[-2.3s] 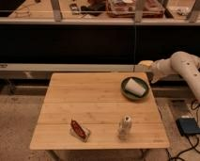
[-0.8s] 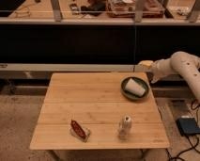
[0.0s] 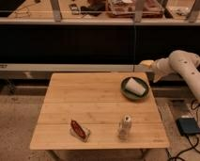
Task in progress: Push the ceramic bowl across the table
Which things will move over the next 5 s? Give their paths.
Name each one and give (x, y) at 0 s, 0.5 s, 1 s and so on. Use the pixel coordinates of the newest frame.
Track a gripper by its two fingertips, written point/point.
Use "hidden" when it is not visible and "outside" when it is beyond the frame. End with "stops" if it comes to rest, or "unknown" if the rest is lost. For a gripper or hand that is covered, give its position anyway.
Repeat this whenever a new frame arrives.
green ceramic bowl: (135, 89) (135, 89) (135, 89) (135, 89) (135, 89) (135, 89) (135, 89) (132, 90) (128, 91) (125, 93) (117, 95)
white paper cup: (135, 87) (135, 87) (135, 87) (135, 87) (135, 87) (135, 87) (135, 87) (132, 88) (128, 90) (125, 91) (118, 95)
robot's right gripper: (152, 79)/(140, 65) (162, 69)/(149, 54) (162, 81)/(156, 63) (165, 93)/(161, 75) (159, 95)/(156, 78) (156, 95)/(155, 79) (148, 97)/(147, 80) (141, 97)/(139, 81) (138, 97)/(134, 81) (135, 98)/(128, 83) (130, 98)/(119, 85)

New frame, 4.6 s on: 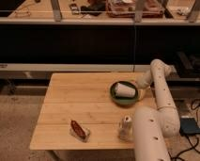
green ceramic bowl: (124, 93) (116, 96) (111, 96) (109, 96) (109, 96) (109, 96) (109, 96) (109, 98) (108, 100) (105, 100) (105, 99)
white paper cup: (125, 91) (117, 96) (112, 95) (109, 94) (109, 94) (109, 94) (109, 95) (109, 98) (108, 100) (106, 100) (107, 98)
robot's right gripper: (135, 98)/(126, 84) (128, 98)/(117, 85) (124, 93)/(112, 82) (123, 94)/(110, 83) (123, 94)/(111, 83) (124, 89)/(110, 79) (124, 90)/(110, 81) (122, 99)/(107, 89) (120, 107)/(103, 98) (116, 104)/(101, 92) (120, 101)/(108, 87)

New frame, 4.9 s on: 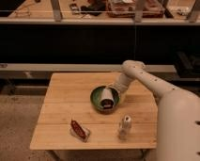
green ceramic bowl: (105, 99) (104, 99) (104, 100) (102, 101) (96, 105) (90, 110) (83, 114) (76, 116) (71, 117) (67, 118) (64, 119)
white paper cup: (107, 98) (106, 98) (104, 99) (102, 100) (97, 105) (90, 109) (83, 113) (76, 116) (71, 117) (66, 117) (64, 118)
red and white snack bag: (80, 131) (80, 131) (80, 131) (80, 131) (80, 131) (79, 131) (77, 134) (74, 138) stops
robot's right gripper: (119, 102)/(106, 88) (124, 99)/(115, 84) (121, 100)/(112, 86) (115, 97)/(111, 91) (110, 95)/(109, 95) (105, 102)/(104, 101) (99, 106)/(98, 105) (93, 110)/(92, 109) (88, 112)/(87, 111) (83, 112)/(82, 111) (83, 116)/(82, 116)

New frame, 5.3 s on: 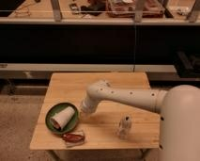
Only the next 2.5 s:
green ceramic bowl: (62, 119) (61, 119) (60, 119) (55, 118) (50, 118) (47, 118)
white paper cup: (62, 118) (62, 118) (61, 118) (54, 117) (52, 117) (47, 117)
robot's right gripper: (81, 117)/(79, 117) (80, 121)/(79, 120) (79, 121)/(77, 121) (74, 119)/(72, 119) (69, 119)/(67, 119) (66, 119)/(65, 119)

